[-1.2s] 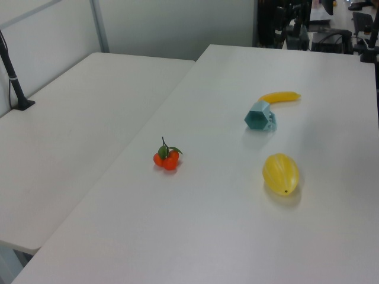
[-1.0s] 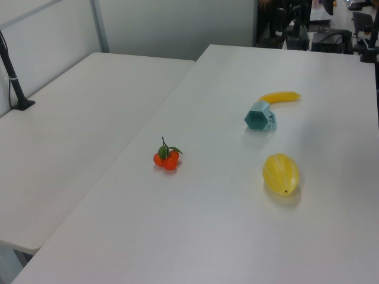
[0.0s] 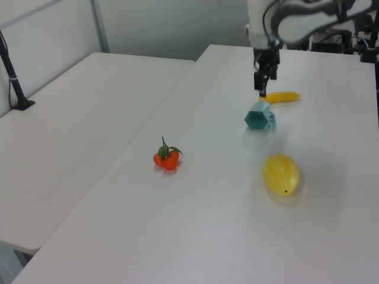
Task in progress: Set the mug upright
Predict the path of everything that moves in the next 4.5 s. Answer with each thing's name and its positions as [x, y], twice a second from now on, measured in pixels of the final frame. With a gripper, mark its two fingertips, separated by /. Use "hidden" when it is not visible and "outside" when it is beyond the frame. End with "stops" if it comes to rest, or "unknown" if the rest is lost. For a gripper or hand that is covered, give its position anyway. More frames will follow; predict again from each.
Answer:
teal hexagonal mug: [260, 117] [260, 117] [260, 117] [260, 117] [257, 114] [251, 114] [246, 117] stops
robot gripper: [263, 97]/[274, 80] [255, 111]/[261, 98] [254, 115]/[258, 105] [254, 119]/[257, 112] [253, 115]/[255, 109] [249, 111]/[252, 105] [246, 109]/[249, 104] [244, 109]/[251, 101] [246, 91]/[259, 80] [264, 63]/[280, 54]

